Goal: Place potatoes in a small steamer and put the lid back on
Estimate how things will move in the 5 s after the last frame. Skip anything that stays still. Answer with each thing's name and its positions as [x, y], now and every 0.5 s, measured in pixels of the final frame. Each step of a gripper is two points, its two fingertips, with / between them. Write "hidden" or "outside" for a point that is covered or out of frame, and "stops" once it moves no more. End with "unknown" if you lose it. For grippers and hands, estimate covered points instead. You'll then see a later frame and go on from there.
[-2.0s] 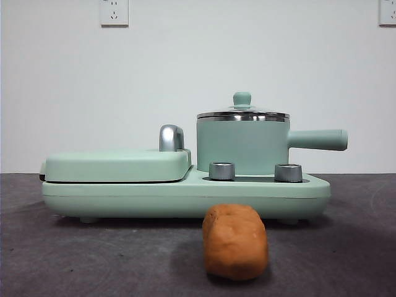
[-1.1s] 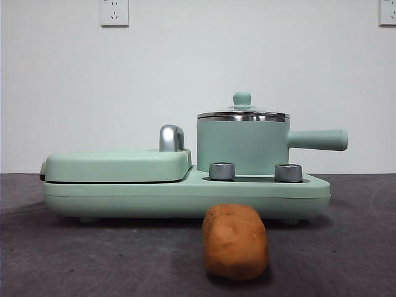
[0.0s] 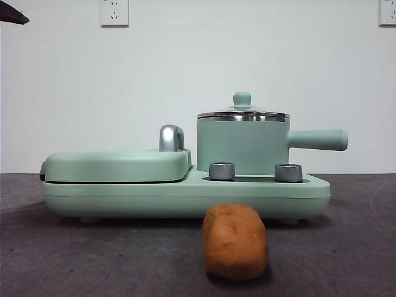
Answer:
glass lid with green knob: [243, 108] [243, 108] [243, 108] [243, 108] [243, 108] [243, 108] [242, 101] [239, 77] [204, 46] [148, 11] [118, 0]
left gripper: [29, 21]/[56, 0] [75, 26]/[108, 0] [147, 38]/[183, 6] [202, 67]/[239, 42] [227, 97]/[264, 85] [230, 103]/[263, 94] [233, 97]/[258, 93] [230, 68]/[252, 66] [197, 32]/[218, 30] [162, 8]/[184, 4] outside
right gripper: outside outside outside outside outside outside outside outside outside [251, 87]/[325, 133] [199, 175]/[280, 197]

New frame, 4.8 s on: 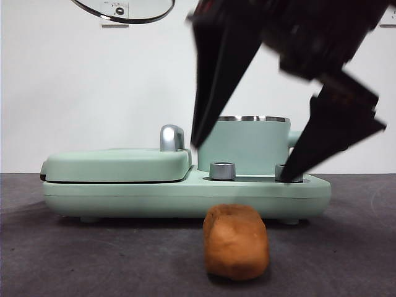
glass lid with green knob: [121, 0] [113, 0] [107, 0] [109, 0] [109, 0] [109, 0] [109, 0] [109, 0] [134, 17] [186, 32] [219, 74]
orange-brown potato: [235, 242] [240, 241] [237, 228] [209, 148] [234, 81] [247, 110] hidden hidden hidden hidden hidden
left gripper: outside outside outside outside outside outside outside outside [136, 9]/[157, 4] [177, 17]/[198, 12] [210, 62]/[231, 58]
right gripper: [195, 147]/[283, 180] [203, 209]/[277, 218] [204, 246]/[266, 235] [182, 165]/[240, 152] [217, 91]/[254, 87] [230, 118]/[260, 115] [223, 133]/[266, 136] [223, 89]/[270, 102] outside outside outside

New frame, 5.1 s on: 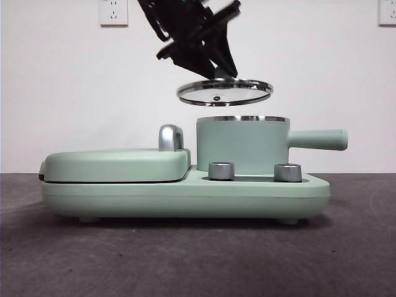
glass lid with green knob: [225, 89] [237, 95] [242, 104] [241, 105] stops
left gripper: [216, 79]/[237, 76] [230, 87]/[250, 84] [235, 98]/[254, 96] [233, 101]/[253, 99] [234, 104]/[254, 102] [234, 106]/[258, 102] [212, 93]/[244, 76] [148, 38]/[186, 7] [109, 26]/[144, 1] [64, 26]/[97, 0] outside

